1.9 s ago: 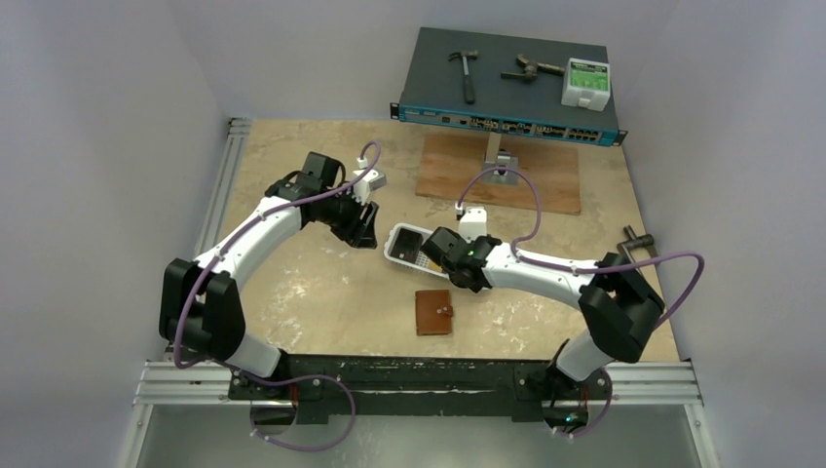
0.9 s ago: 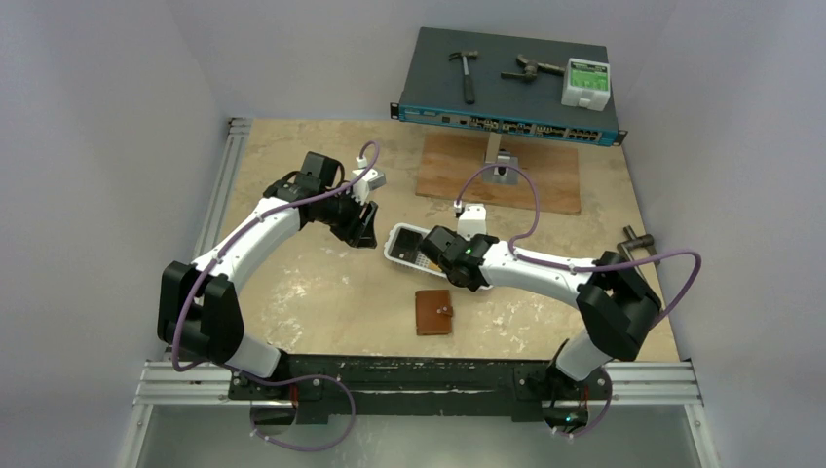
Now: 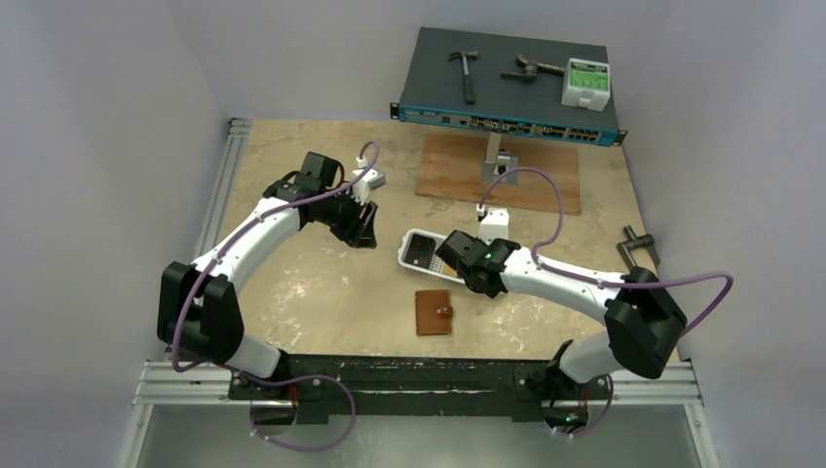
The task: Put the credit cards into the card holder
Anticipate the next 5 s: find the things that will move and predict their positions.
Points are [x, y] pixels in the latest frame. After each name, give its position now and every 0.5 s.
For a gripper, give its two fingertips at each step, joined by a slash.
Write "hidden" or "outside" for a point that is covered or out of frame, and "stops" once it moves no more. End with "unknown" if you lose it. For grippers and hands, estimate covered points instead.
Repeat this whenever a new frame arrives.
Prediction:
silver credit card: hidden hidden hidden [475, 225] [391, 209] [376, 213] [375, 212] [370, 211] [369, 211] [366, 212] [365, 221]
robot's left gripper: [366, 236]/[376, 244] [366, 236]/[375, 244] [365, 236]/[375, 244] [369, 233]/[381, 245] [370, 229]/[375, 234] [363, 229]/[364, 236] [362, 230]/[363, 237] [361, 224]/[363, 232] [361, 216]/[363, 225] [363, 213]/[363, 214] [362, 222]/[362, 223]
robot's right gripper: [495, 266]/[500, 266] [502, 271]/[507, 272] [507, 270]/[509, 270] [480, 233]/[481, 233] [402, 213]/[403, 213] [388, 219]/[389, 218] [388, 218]/[389, 217] [385, 217]/[385, 216] [387, 217]/[388, 216] [380, 216]/[380, 215] [370, 213]/[372, 210]

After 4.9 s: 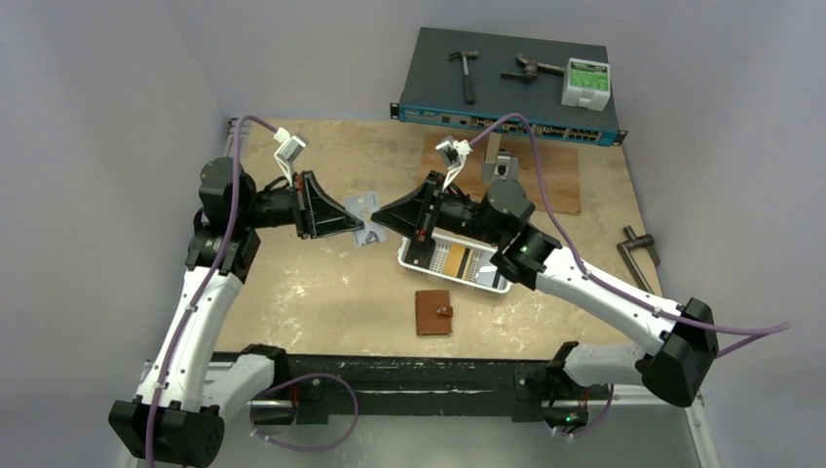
silver credit card: [365, 220] [364, 227] [431, 295] [449, 307] [462, 317] [459, 321] [456, 324] [452, 323] [443, 322] [432, 318] [424, 316]
brown leather card holder: [434, 312] [434, 312] [434, 312] [434, 312] [433, 312] [431, 312] [429, 312] [425, 313] [417, 314] [408, 314] [402, 315]
robot's left gripper: [362, 221]/[362, 222] [361, 224]/[362, 228] [362, 273]/[370, 298] [386, 309]/[383, 339] [412, 307]/[406, 334] [414, 295]/[418, 326] [395, 288]/[408, 314] [385, 296]/[388, 321] [392, 294]/[394, 316] [399, 276]/[405, 298] [387, 272]/[405, 286]
robot's right gripper: [372, 215]/[374, 212] [368, 217]/[369, 216] [431, 286]/[432, 286] [447, 302]/[449, 301] [464, 308]/[466, 308] [460, 316]/[462, 316] [455, 315]/[456, 315] [450, 314]/[451, 314] [441, 310]/[442, 310] [432, 307]/[433, 307] [423, 305]/[424, 305]

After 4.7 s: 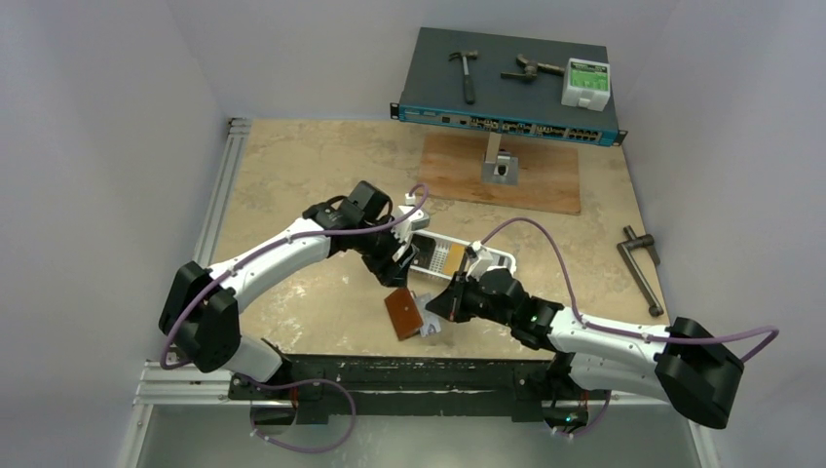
silver credit card: [427, 315] [417, 318] [420, 314] [432, 322] [430, 330] [416, 331] [406, 331] [400, 327] [414, 304] [427, 290] [424, 296]
brown leather card holder: [404, 314] [398, 317] [396, 319] [396, 318] [396, 318] [393, 321] [387, 325] [380, 328] [382, 308] [384, 277] [383, 258]
robot's left gripper: [392, 266]/[406, 285] [382, 280]/[403, 291] [375, 294]/[395, 303] [371, 309]/[394, 318] [373, 311]/[400, 319] [381, 310]/[406, 317] [381, 313]/[402, 324] [383, 317]/[386, 319] [387, 286]/[389, 288] [381, 267]/[382, 268] [376, 240]/[377, 240]
robot's right gripper: [427, 305]/[428, 305] [415, 303]/[416, 303] [416, 306]/[417, 306] [436, 316]/[437, 316] [425, 317]/[426, 317] [411, 321]/[412, 321] [393, 319]/[394, 318] [391, 317]/[392, 316] [414, 292]/[415, 292] [428, 274]/[429, 273] [423, 286]/[423, 286]

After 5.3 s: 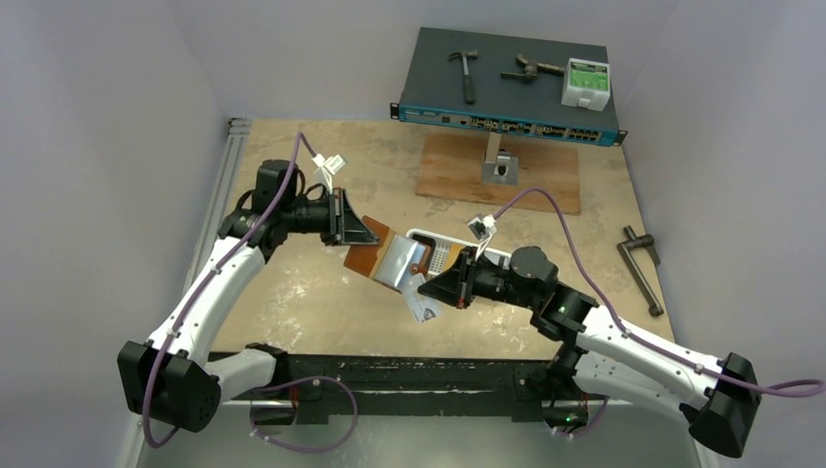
silver credit card: [421, 299] [404, 292] [425, 319] [437, 334] [434, 332] [430, 328] [426, 327] [422, 323] [417, 317] [413, 311] [410, 308]
brown leather card holder: [385, 255] [388, 265] [402, 289] [408, 307] [405, 309] [404, 309] [403, 309] [400, 312] [397, 317] [394, 316] [389, 312]
robot's left gripper: [378, 239]/[379, 239] [385, 253]/[386, 252] [404, 276]/[405, 275] [407, 294]/[409, 294] [403, 296]/[406, 296] [402, 295]/[406, 295] [399, 296]/[407, 296] [398, 296]/[409, 296] [395, 303]/[405, 304] [392, 301]/[401, 303] [389, 298]/[393, 299]
robot's right gripper: [419, 287]/[420, 286] [403, 279]/[404, 279] [421, 310]/[422, 310] [429, 325]/[430, 324] [427, 320]/[428, 320] [424, 316]/[425, 315] [418, 315]/[419, 314] [410, 309]/[411, 309] [409, 305]/[410, 305] [403, 299]/[404, 298] [399, 294]/[400, 294]

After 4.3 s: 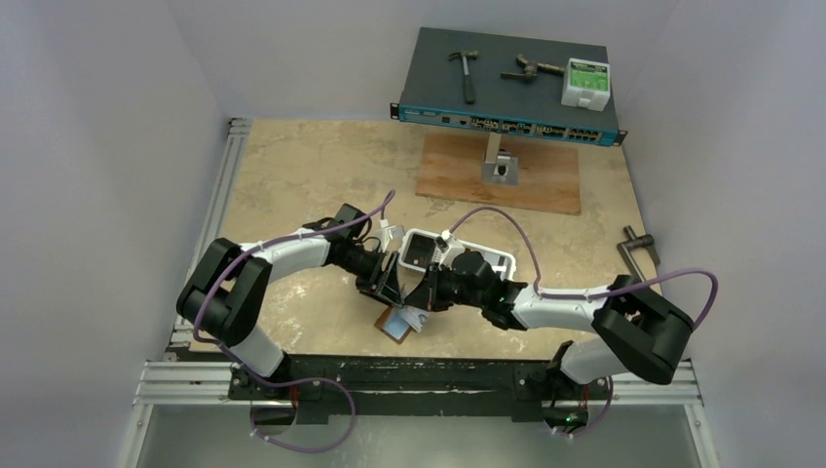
silver credit card: [414, 313] [411, 310] [408, 306] [405, 304] [402, 303] [400, 303] [401, 305] [413, 293] [410, 293] [396, 301] [392, 305]
brown leather card holder: [396, 318] [392, 314] [387, 310] [383, 306] [382, 305] [381, 303] [382, 302] [384, 297] [389, 294] [383, 295] [379, 298]
robot's left gripper: [393, 304]/[404, 305] [390, 299]/[398, 301] [388, 297]/[389, 297] [376, 292]/[393, 299] [371, 299]/[385, 305] [376, 298]/[379, 298] [377, 298]/[378, 299] [376, 297]/[377, 297] [380, 290]/[380, 290] [369, 290]/[377, 291] [358, 289]/[381, 292]
robot's right gripper: [406, 299]/[407, 299] [400, 296]/[401, 296] [399, 294]/[400, 294] [394, 292]/[395, 292] [387, 288]/[388, 288] [389, 291]/[390, 291] [393, 296]/[394, 296] [409, 286]/[410, 286] [409, 291]/[410, 290] [389, 291]/[390, 291] [380, 295]/[382, 295]

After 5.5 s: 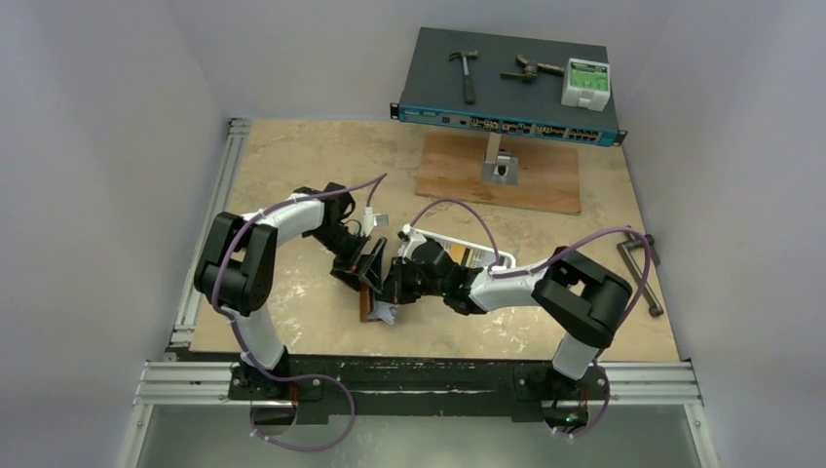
robot's left gripper: [361, 289]/[382, 291] [361, 288]/[382, 296] [355, 285]/[378, 302] [351, 239]/[374, 266] [341, 254]/[361, 291] [376, 252]/[392, 292] [354, 276]/[378, 309] [354, 283]/[385, 304] [349, 287]/[381, 304] [346, 287]/[377, 311] [354, 288]/[385, 310]

